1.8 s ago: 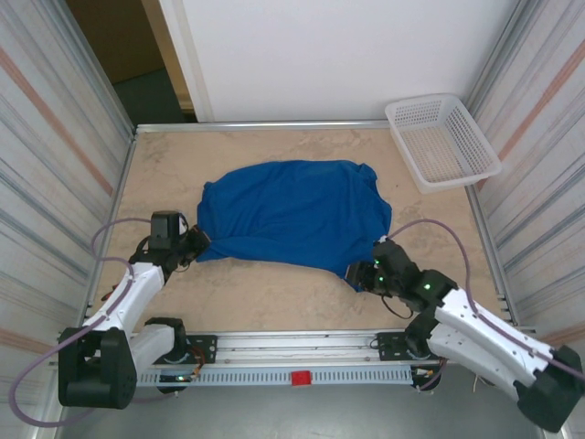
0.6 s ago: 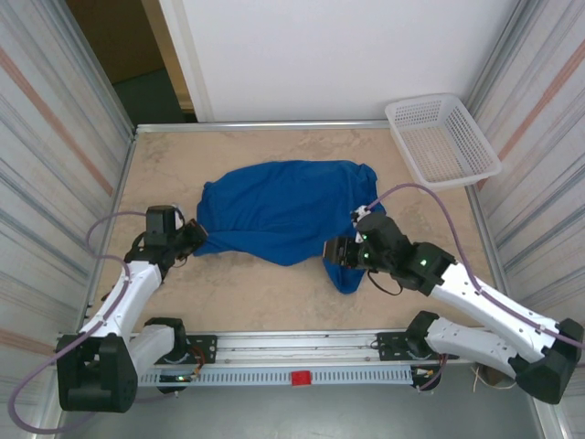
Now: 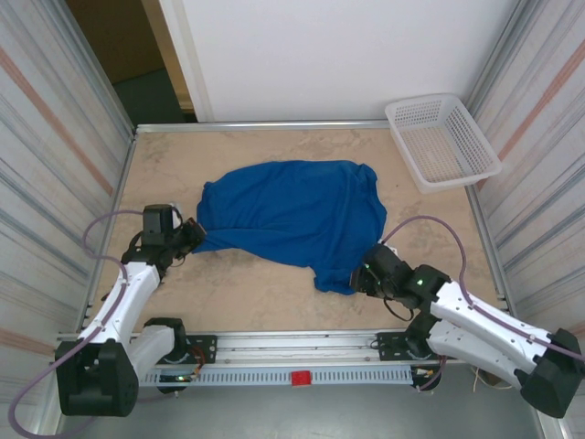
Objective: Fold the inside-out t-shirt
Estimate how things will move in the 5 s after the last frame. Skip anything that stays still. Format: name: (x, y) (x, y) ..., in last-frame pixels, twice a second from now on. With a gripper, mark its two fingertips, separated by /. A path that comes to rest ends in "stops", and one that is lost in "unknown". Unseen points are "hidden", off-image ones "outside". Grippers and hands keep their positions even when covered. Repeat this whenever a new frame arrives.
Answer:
blue t-shirt: (297, 216) (297, 216) (297, 216) (297, 215) (297, 192) (298, 154) (286, 153) (289, 103) (308, 107) (305, 160) (286, 177)
robot's left gripper: (202, 232)/(202, 232) (202, 232)/(202, 232) (202, 232)/(202, 232) (202, 232)/(202, 232) (185, 159)/(185, 159) (148, 108)/(148, 108) (156, 64)/(156, 63) (154, 22)/(154, 22) (175, 109)/(175, 109) (153, 73)/(153, 73) (185, 69)/(185, 69)
robot's right gripper: (356, 279)/(372, 282) (350, 276)/(365, 279) (345, 267)/(360, 270) (350, 274)/(352, 275) (389, 149)/(389, 149) (466, 73)/(466, 73) (438, 43)/(438, 43) (460, 6)/(460, 6) (455, 77)/(455, 77) (487, 36)/(487, 36) (415, 37)/(415, 37)

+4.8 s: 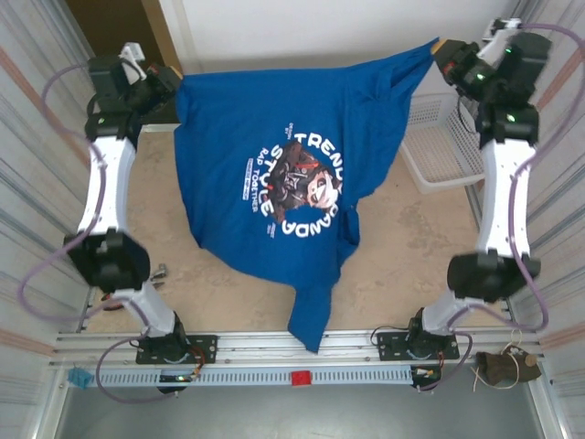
blue t-shirt: (284, 173) (288, 184) (292, 195) (296, 207) (293, 211) stops
robot's left gripper: (177, 75)/(177, 75) (174, 33)/(174, 33) (198, 161)/(198, 161) (205, 246)/(205, 246) (184, 244)/(197, 232) (181, 178)/(196, 167) (186, 159)/(196, 157) (183, 162)/(192, 161) (187, 164)/(190, 164) (181, 164)/(181, 164) (176, 160)/(184, 153)
robot's right gripper: (438, 47)/(438, 47) (429, 17)/(429, 17) (390, 167)/(390, 167) (380, 267)/(380, 267) (392, 258)/(404, 268) (362, 234)/(376, 242) (357, 231)/(368, 240) (362, 232)/(373, 241) (364, 233)/(375, 242) (369, 235)/(379, 245) (370, 235)/(380, 246)

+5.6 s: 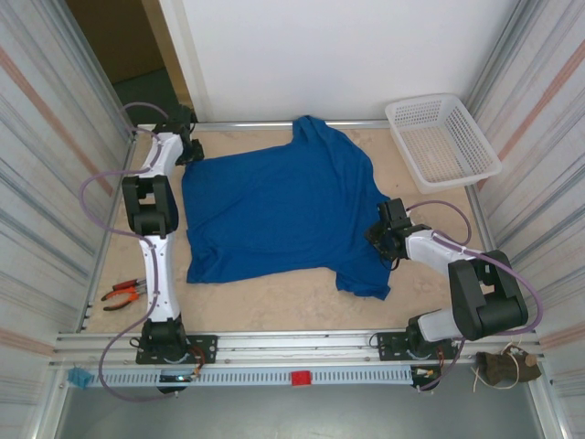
robot's left gripper: (184, 160)/(195, 157) (181, 165)/(191, 163) (182, 167)/(194, 165) (181, 164)/(194, 162) (184, 159)/(195, 157) (185, 166)/(193, 165) (187, 167)/(187, 167) (184, 166)/(195, 165) (185, 166)/(194, 165) (185, 168)/(185, 168) (181, 165)/(185, 164)
robot's right gripper: (371, 236)/(381, 246) (372, 236)/(382, 246) (373, 236)/(383, 246) (373, 236)/(383, 246) (374, 236)/(383, 246) (374, 236)/(384, 246) (378, 237)/(387, 248) (379, 238)/(389, 248) stops

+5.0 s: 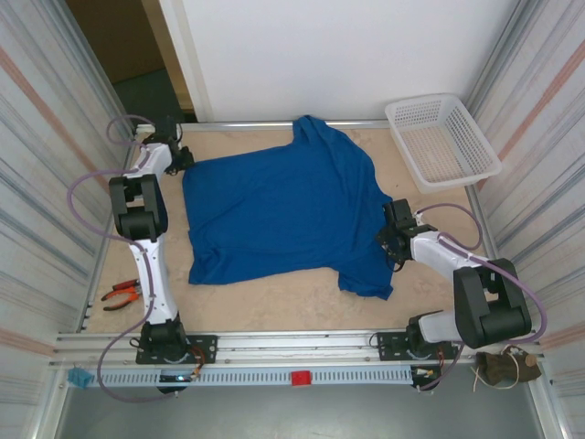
blue t-shirt: (294, 212) (294, 212) (294, 212) (294, 212) (291, 211) (288, 210) (285, 210) (285, 210) (284, 211) (281, 216) (280, 217)
robot's left gripper: (181, 165)/(186, 164) (183, 165)/(193, 162) (183, 172)/(192, 170) (182, 168)/(185, 167) (171, 170)/(183, 160) (190, 247)/(205, 238) (187, 272)/(203, 262) (185, 267)/(200, 257) (188, 256)/(188, 256) (185, 289)/(190, 285) (188, 284)/(189, 283)
robot's right gripper: (383, 238)/(392, 248) (383, 238)/(393, 248) (384, 238)/(394, 248) (388, 240)/(397, 250) (390, 231)/(400, 241) (377, 249)/(390, 257) (373, 269)/(394, 277) (374, 272)/(395, 281) (373, 270)/(393, 279) (367, 277)/(385, 283) (350, 284)/(368, 287)

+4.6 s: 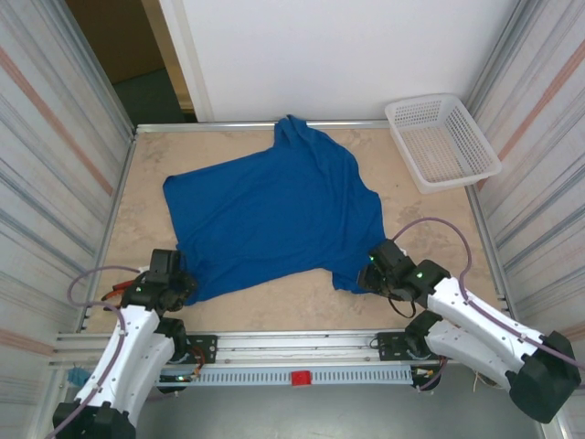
robot's left gripper: (185, 290)/(190, 286) (188, 282)/(189, 282) (186, 276)/(186, 276) (181, 269)/(181, 269) (180, 268)/(180, 268) (179, 264)/(180, 264) (177, 271)/(189, 260) (186, 296)/(198, 283) (196, 283)/(196, 283) (189, 291)/(200, 279) (193, 312)/(203, 301)
robot's right gripper: (364, 279)/(382, 284) (352, 283)/(365, 286) (355, 282)/(367, 286) (374, 292)/(391, 300) (377, 288)/(389, 294) (379, 293)/(379, 293) (386, 281)/(386, 281) (390, 274)/(390, 274) (394, 269)/(394, 269) (402, 263)/(402, 263) (402, 263)/(402, 263)

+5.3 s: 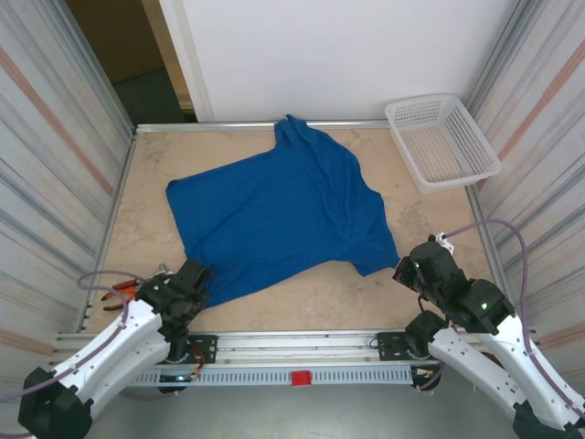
blue t-shirt: (280, 217) (289, 217) (296, 217) (294, 215) (292, 211) (292, 209) (293, 209) (296, 212) stops
robot's left gripper: (197, 305)/(197, 305) (186, 286)/(186, 286) (174, 269)/(174, 269) (175, 251)/(175, 251) (174, 243)/(174, 243) (177, 235)/(177, 235) (167, 230)/(180, 216) (186, 270)/(198, 256) (186, 269)/(199, 255) (179, 253)/(192, 238) (182, 249)/(195, 235)
robot's right gripper: (403, 264)/(403, 264) (420, 268)/(420, 268) (403, 247)/(403, 247) (378, 210)/(378, 210) (375, 183)/(375, 183) (363, 175)/(363, 176) (369, 194)/(385, 202) (374, 228)/(384, 233) (397, 244)/(397, 244) (376, 226)/(389, 232) (349, 237)/(359, 240)

